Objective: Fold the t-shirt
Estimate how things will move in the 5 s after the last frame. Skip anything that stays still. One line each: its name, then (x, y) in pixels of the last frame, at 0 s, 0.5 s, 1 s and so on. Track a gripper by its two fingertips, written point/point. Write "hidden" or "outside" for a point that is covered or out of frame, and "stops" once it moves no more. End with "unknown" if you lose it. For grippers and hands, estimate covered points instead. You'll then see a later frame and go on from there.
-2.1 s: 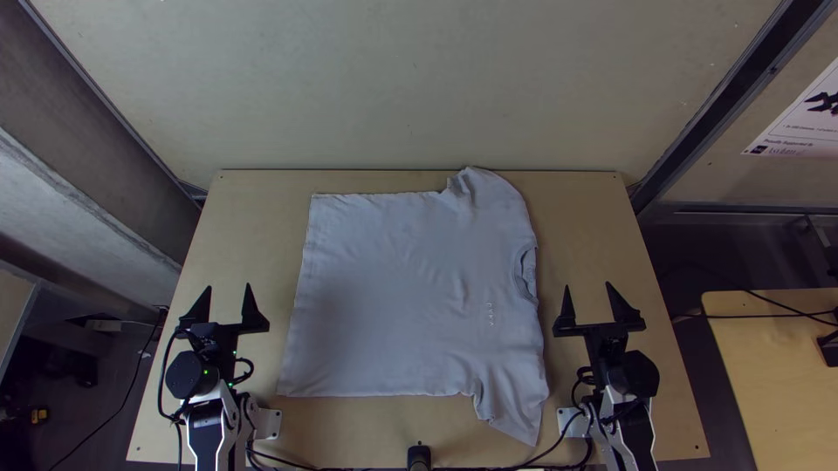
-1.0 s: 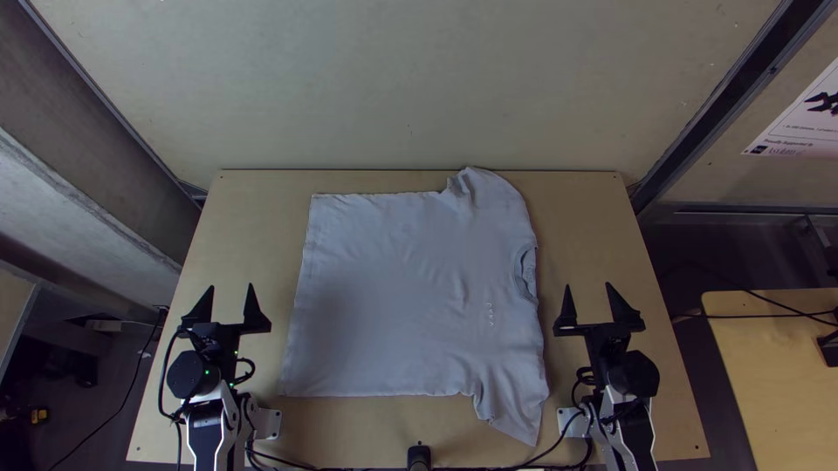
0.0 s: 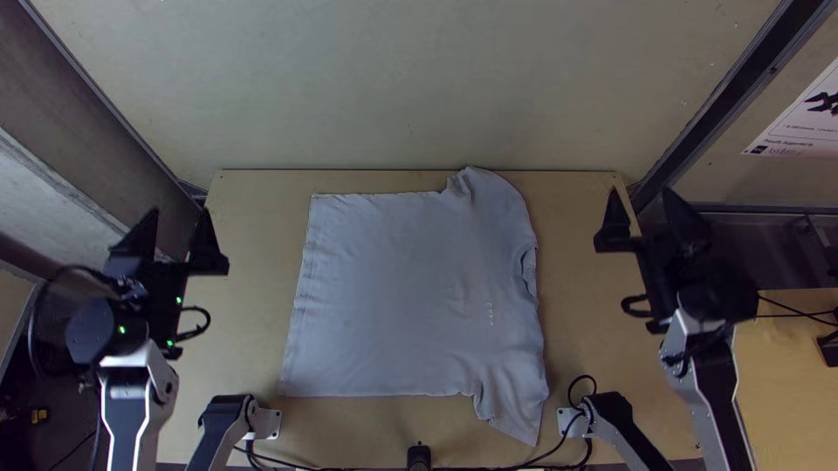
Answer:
robot's left gripper: (163, 200)/(218, 200) (199, 136)/(247, 136) (255, 156)/(293, 151) (281, 188)/(313, 184) (289, 191)/(320, 189) (296, 199)/(326, 198) (299, 200)/(330, 200) (294, 192)/(326, 191) (292, 191)/(324, 190) (289, 178)/(321, 175) (284, 185)/(315, 182)
robot's right gripper: (607, 183)/(662, 182) (577, 138)/(625, 137) (547, 147)/(587, 150) (534, 163)/(570, 171) (530, 165)/(564, 173) (525, 168)/(558, 176) (510, 178)/(540, 184) (491, 188)/(520, 192) (491, 188)/(520, 189) (507, 180)/(537, 183) (516, 175)/(548, 178)

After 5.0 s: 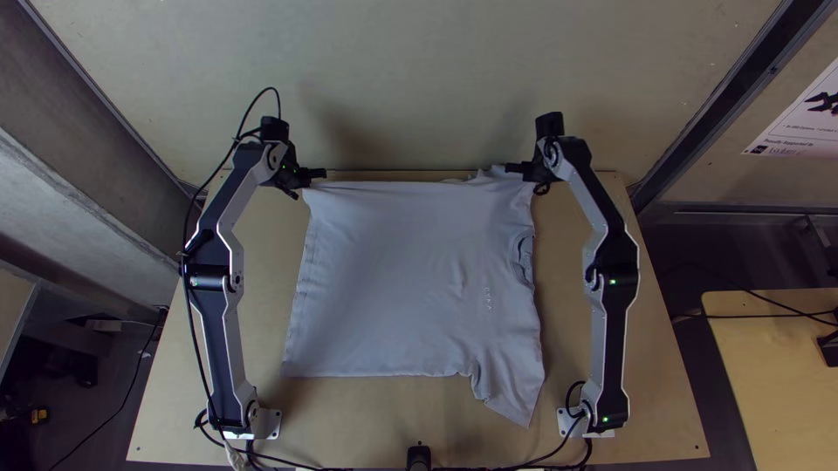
light grey t-shirt: (422, 285) (422, 292) (420, 304) stops
robot's left gripper: (284, 185)/(315, 182) (284, 192)/(317, 189) (282, 228)/(315, 226) (280, 250)/(313, 247) (272, 244)/(306, 240) (261, 250)/(298, 252) (260, 336)/(295, 348) (260, 358)/(293, 375) (266, 360)/(298, 376) (261, 348)/(294, 361) (258, 346)/(291, 359)
robot's right gripper: (516, 175)/(548, 178) (524, 200)/(558, 201) (525, 233)/(560, 233) (521, 260)/(555, 258) (536, 249)/(573, 251) (548, 264)/(588, 267) (532, 281)/(570, 286) (534, 300)/(572, 305) (534, 348)/(573, 351) (528, 369)/(566, 367) (517, 376)/(553, 373)

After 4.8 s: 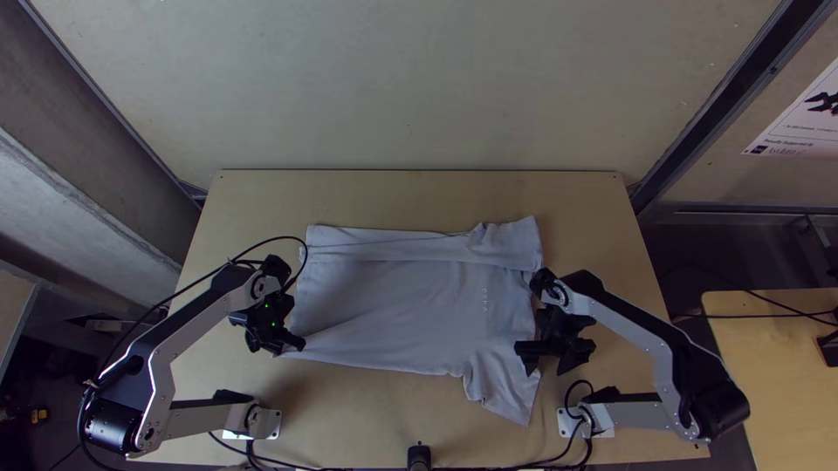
light grey t-shirt: (420, 304) (420, 304) (423, 302) (423, 284) (421, 270) (420, 261) stops
robot's left gripper: (258, 347)/(291, 359) (258, 346)/(291, 359) (259, 336)/(293, 348) (254, 308)/(288, 318) (263, 267)/(296, 278) (273, 224)/(305, 236) (275, 224)/(306, 234) (271, 221)/(298, 217) (269, 245)/(288, 233) (287, 256)/(304, 245) (330, 254)/(352, 245)
robot's right gripper: (523, 376)/(559, 373) (513, 380)/(548, 374) (512, 360)/(547, 353) (524, 333)/(560, 328) (524, 297)/(560, 292) (520, 255)/(554, 251) (516, 237)/(549, 233) (539, 199)/(576, 200) (560, 182)/(600, 187) (562, 184)/(603, 189) (560, 200)/(601, 204)

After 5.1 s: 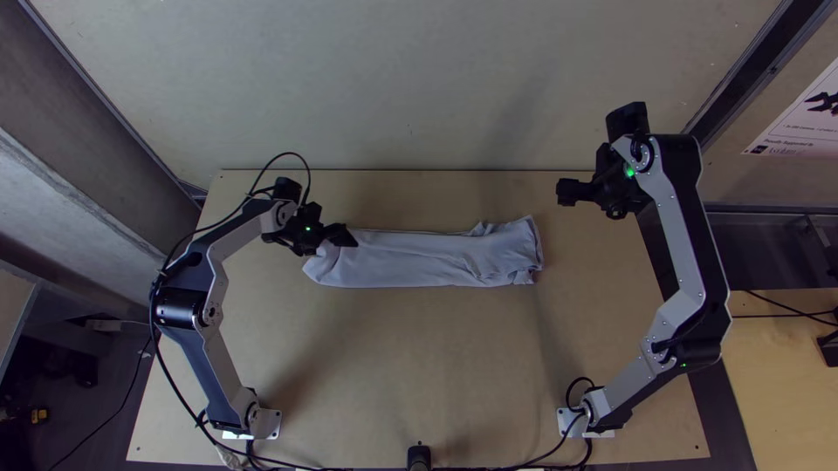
light grey t-shirt: (426, 256) (431, 256) (356, 260) (303, 262) (316, 261) (337, 260) (345, 260) (352, 259) stops
robot's left gripper: (334, 254)/(358, 247) (330, 254)/(359, 254) (255, 258)/(288, 255) (187, 247)/(226, 251) (224, 224)/(262, 241) (282, 219)/(316, 241) (331, 226)/(358, 250) (402, 243)/(435, 247) (394, 230)/(427, 229) (308, 164)/(349, 165) (186, 149)/(237, 148)
robot's right gripper: (560, 203)/(602, 207) (559, 217)/(600, 221) (559, 222)/(600, 226) (559, 222)/(599, 227) (563, 231)/(604, 237) (571, 238)/(612, 245) (575, 252)/(615, 260) (574, 263)/(614, 272) (571, 256)/(611, 264) (589, 194)/(632, 200) (625, 132)/(685, 129)

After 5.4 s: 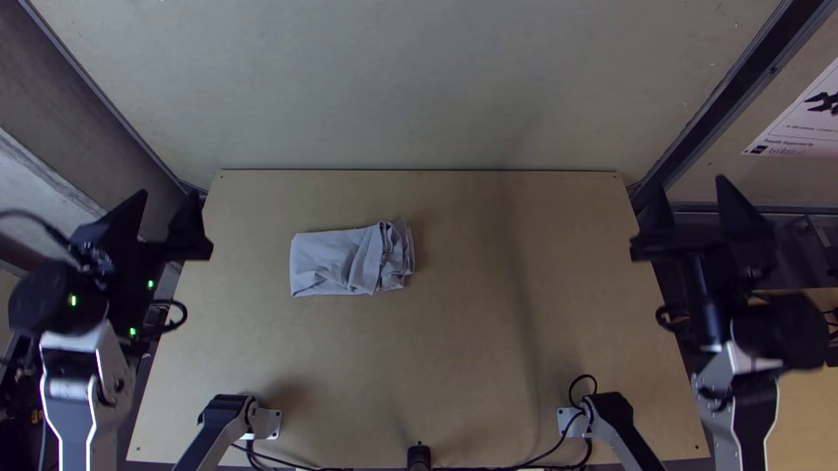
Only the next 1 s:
robot's left gripper: (141, 184)/(201, 184) (145, 269)/(204, 269) (218, 280)/(262, 280)
robot's right gripper: (651, 173)/(719, 169) (648, 278)/(714, 274) (573, 277)/(619, 273)

